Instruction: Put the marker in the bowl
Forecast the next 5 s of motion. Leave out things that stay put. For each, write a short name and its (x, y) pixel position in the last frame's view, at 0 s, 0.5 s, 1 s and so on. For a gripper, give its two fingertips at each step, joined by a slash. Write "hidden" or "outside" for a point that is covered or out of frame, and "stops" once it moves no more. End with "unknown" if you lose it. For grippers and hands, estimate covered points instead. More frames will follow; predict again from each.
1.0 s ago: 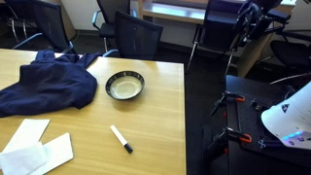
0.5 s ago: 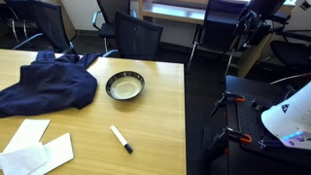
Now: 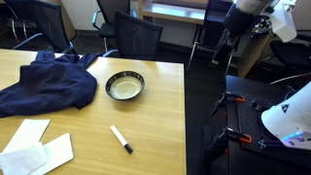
white marker with black cap: (121, 139) (121, 139) (121, 139) (121, 139) (121, 139) (120, 138) (117, 116) (121, 92) (131, 78) (129, 82) (128, 84)
gripper: (216, 51)/(211, 66) (183, 91)/(169, 105) (146, 115)/(129, 128) (131, 125)/(114, 140) (123, 131)/(110, 142) (117, 134)/(113, 137) (109, 113)/(105, 116) (119, 83)/(117, 85) (127, 74)/(125, 77) (127, 71)/(122, 75) (146, 66)/(134, 74)

